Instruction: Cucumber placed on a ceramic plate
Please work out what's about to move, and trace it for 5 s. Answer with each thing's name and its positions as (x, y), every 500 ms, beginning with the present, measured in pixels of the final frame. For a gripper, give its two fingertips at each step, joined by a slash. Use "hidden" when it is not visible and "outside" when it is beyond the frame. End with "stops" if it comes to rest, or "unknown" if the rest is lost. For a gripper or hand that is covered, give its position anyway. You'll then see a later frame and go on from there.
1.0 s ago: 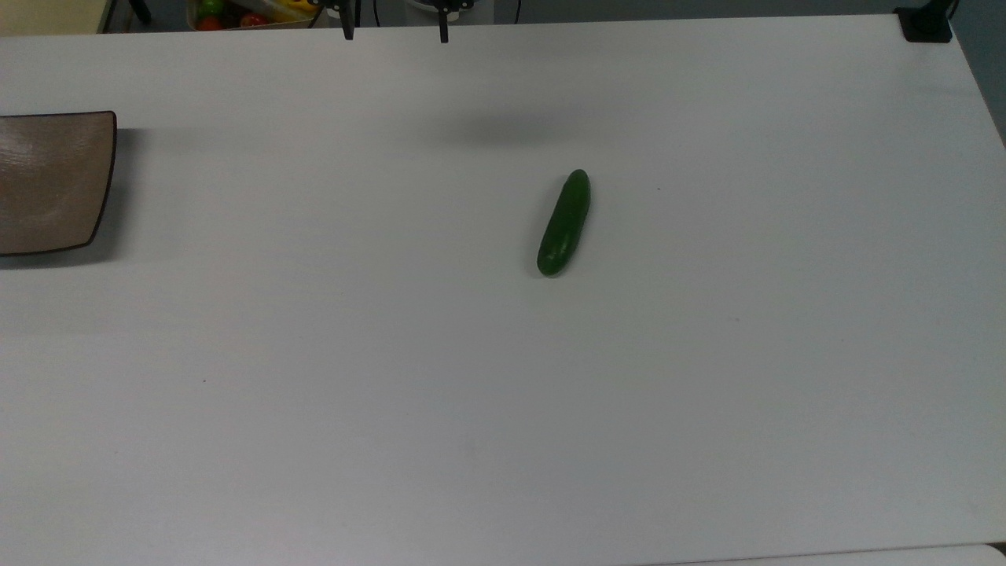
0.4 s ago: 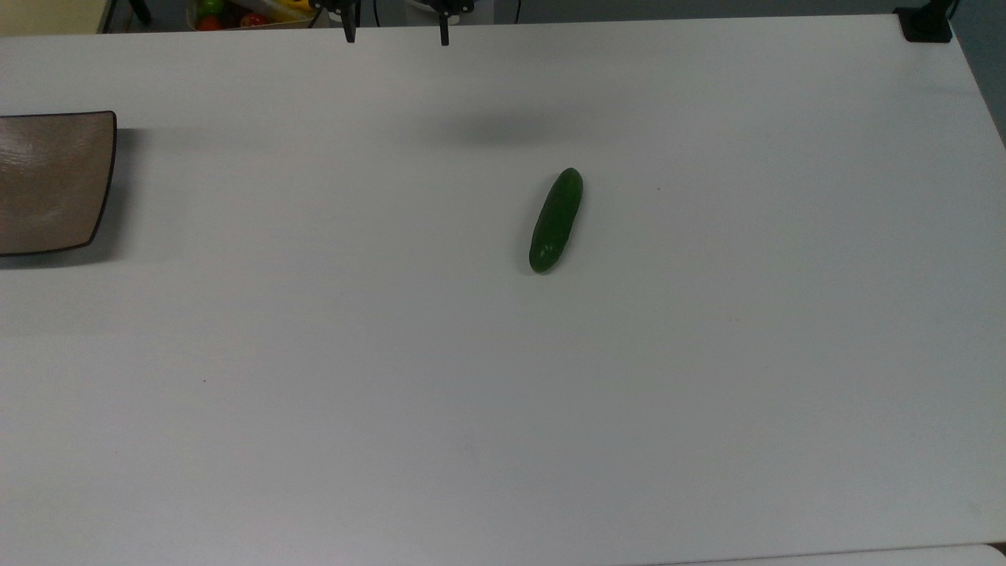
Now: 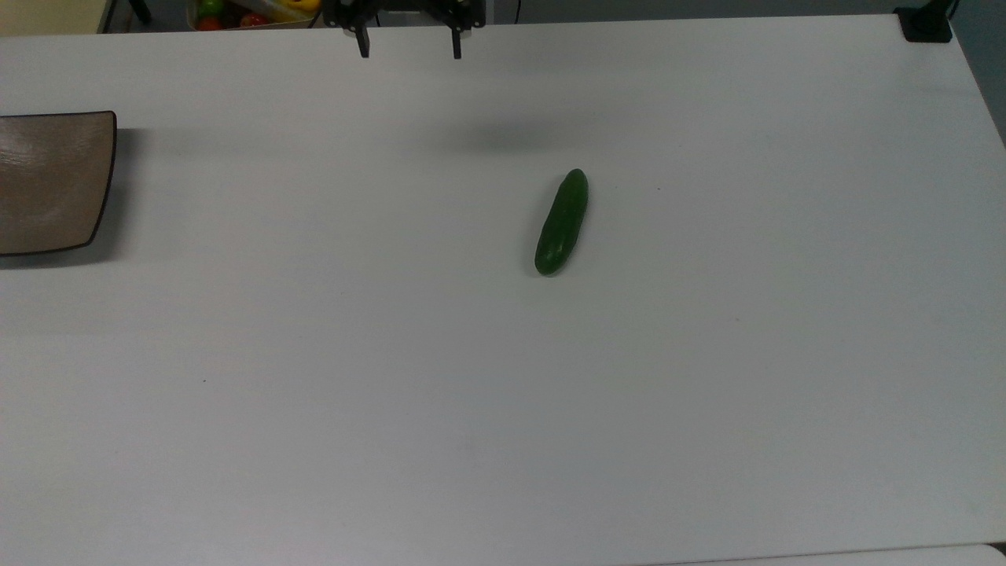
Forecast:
green cucumber: (561, 222) (564, 223) (560, 222) (561, 222) (560, 222) (558, 226) (529, 227) (442, 213) (301, 191) (177, 167) (94, 168)
gripper: (370, 51)/(454, 53) (424, 114)/(504, 122) (504, 179)/(577, 187) (528, 201)/(595, 208) (532, 225)/(586, 233) (541, 231)/(572, 237) (521, 239)/(554, 247) (428, 218)/(464, 225) (272, 197)/(309, 206) (157, 168)/(194, 178) (71, 163)/(106, 175)

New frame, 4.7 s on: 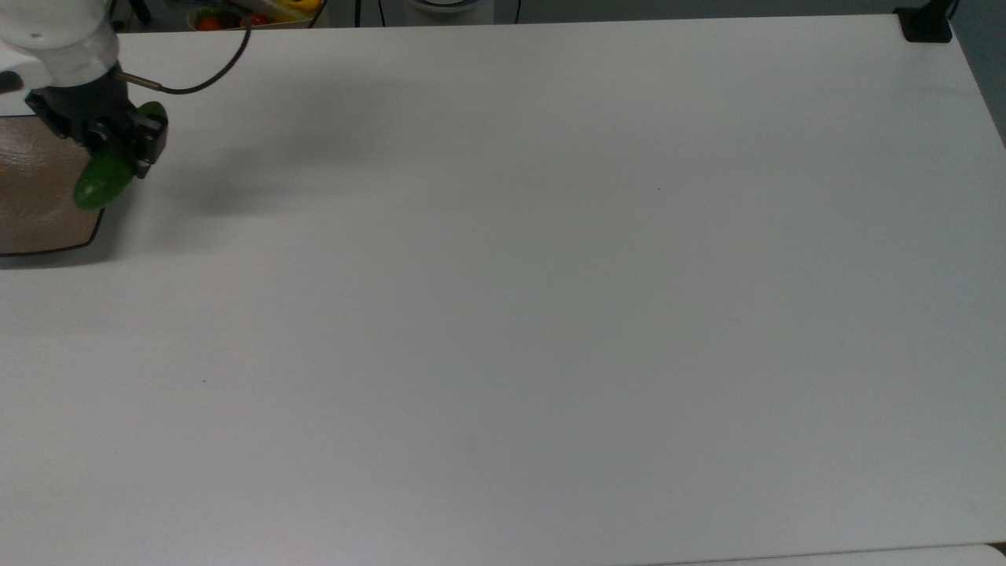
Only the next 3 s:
green cucumber: (119, 156) (72, 179) (54, 184) stops
gripper: (106, 161)/(142, 172) (57, 180)/(89, 194) (39, 176)/(93, 200) (24, 169)/(80, 196) (69, 133)/(132, 155) (221, 95)/(297, 106) (339, 60)/(425, 64)

